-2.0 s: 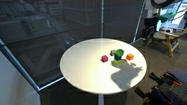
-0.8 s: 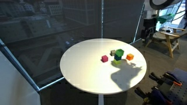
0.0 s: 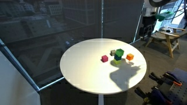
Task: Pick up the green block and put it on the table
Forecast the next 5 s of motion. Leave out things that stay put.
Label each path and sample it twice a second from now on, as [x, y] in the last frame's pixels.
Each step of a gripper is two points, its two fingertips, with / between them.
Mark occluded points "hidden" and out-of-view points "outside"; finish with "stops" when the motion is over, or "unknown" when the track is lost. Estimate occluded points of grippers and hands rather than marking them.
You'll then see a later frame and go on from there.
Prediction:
gripper: [149, 38]/[142, 41] [149, 38]/[142, 41] [149, 38]/[142, 41] [149, 38]/[142, 41] [149, 38]/[142, 41] [149, 38]/[142, 41] [149, 38]/[142, 41] [147, 37]/[141, 40] [142, 36]/[136, 39] [136, 36]/[130, 38] [132, 37]/[125, 38]

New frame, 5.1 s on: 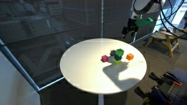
green block: [120, 53] [120, 53] [120, 53] [120, 53] [120, 53] [120, 53] [120, 53] [120, 52] [122, 47] [125, 43] [126, 40]
gripper: [132, 37]/[124, 39] [128, 40]/[120, 42] [127, 43]/[119, 45] [125, 47]/[118, 48] [125, 49]/[117, 51] [124, 50]/[117, 52] [123, 52]/[119, 53] [123, 51]/[119, 52] [124, 46]/[120, 48] [128, 42]/[124, 43] [130, 38]/[125, 39]

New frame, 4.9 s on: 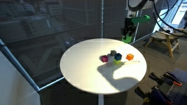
green block: [127, 39] [126, 40] [125, 43] [125, 44] [125, 44] [123, 45] [119, 48] [116, 52] [115, 57] [115, 62] [115, 65]
gripper: [130, 38]/[125, 39] [129, 39]/[125, 40] [128, 41]/[124, 43] [128, 42]/[124, 44] [128, 42]/[124, 44] [126, 43]/[123, 45] [122, 45]/[118, 48] [119, 49]/[116, 52] [117, 54]/[114, 57] [117, 59]/[114, 63] [117, 63]/[114, 66]

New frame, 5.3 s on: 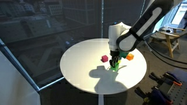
gripper: [117, 63]/[114, 67] [117, 64]/[114, 67] [117, 64]/[114, 67] [117, 64]/[114, 67] [117, 64]/[114, 67] [117, 64]/[114, 67] [117, 64]/[114, 67] [117, 65]/[114, 68] [116, 66]/[113, 69] [117, 65]/[112, 70] [117, 65]/[112, 71]

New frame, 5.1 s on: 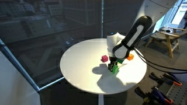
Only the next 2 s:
gripper: [116, 65]/[112, 71] [114, 60]/[110, 65] [117, 55]/[112, 60] [122, 50]/[116, 54] [125, 49]/[118, 53]

